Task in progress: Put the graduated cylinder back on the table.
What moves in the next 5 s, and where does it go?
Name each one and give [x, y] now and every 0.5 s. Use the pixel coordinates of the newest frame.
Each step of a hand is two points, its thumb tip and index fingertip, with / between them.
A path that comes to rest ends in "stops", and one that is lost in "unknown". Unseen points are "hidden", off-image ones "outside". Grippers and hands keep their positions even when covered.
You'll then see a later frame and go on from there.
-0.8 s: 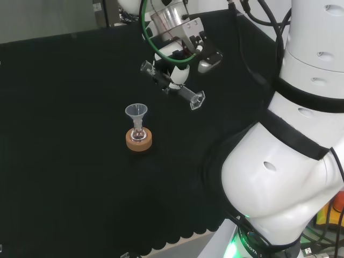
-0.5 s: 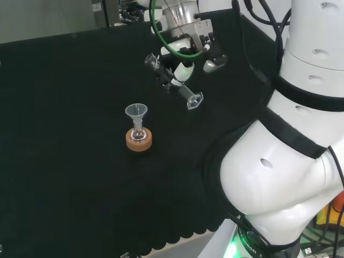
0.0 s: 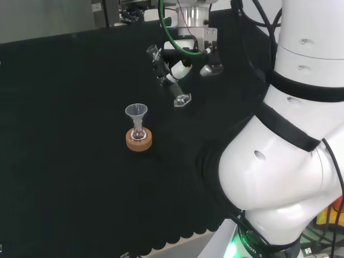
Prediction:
clear graduated cylinder: [168, 76] [155, 74] [147, 76] [148, 77] [149, 77] [150, 78] [145, 80] [145, 80] [147, 78] stops
five-fingered robot hand: [162, 82]/[156, 69] [150, 81]/[146, 67] [141, 82]/[138, 68] [142, 82]/[139, 69] [143, 83]/[140, 69] [145, 84]/[142, 70] [139, 86]/[137, 74] [140, 86]/[137, 74] [146, 82]/[140, 70] [144, 80]/[137, 65] [147, 73]/[139, 53]

